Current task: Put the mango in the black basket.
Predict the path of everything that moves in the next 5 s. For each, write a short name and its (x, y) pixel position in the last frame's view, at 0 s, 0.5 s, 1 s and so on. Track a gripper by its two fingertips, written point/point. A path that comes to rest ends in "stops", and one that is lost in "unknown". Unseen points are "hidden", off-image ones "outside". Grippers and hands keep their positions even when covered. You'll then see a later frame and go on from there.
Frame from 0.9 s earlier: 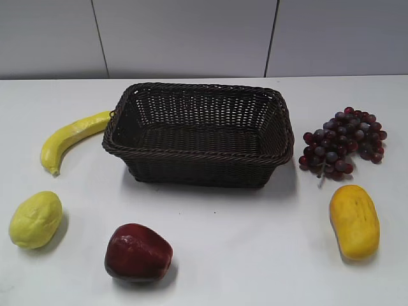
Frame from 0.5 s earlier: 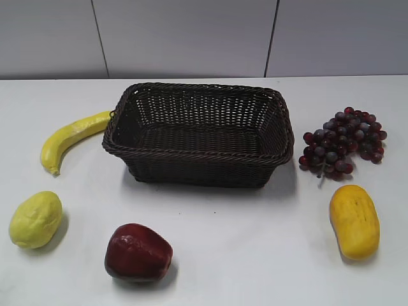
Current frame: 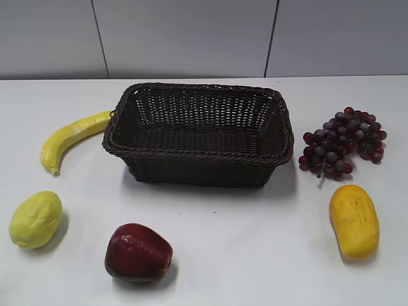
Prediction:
orange-yellow mango: (354, 222) (354, 222) (354, 222) (351, 209) (338, 165) (325, 120) (272, 125) (235, 134) (229, 135) stops
black robot gripper: outside outside outside (338, 196)/(385, 197) (318, 156)/(369, 155) (299, 116)/(352, 112) (252, 121)/(292, 116) (219, 133)/(249, 123) (221, 113)/(246, 99) outside outside

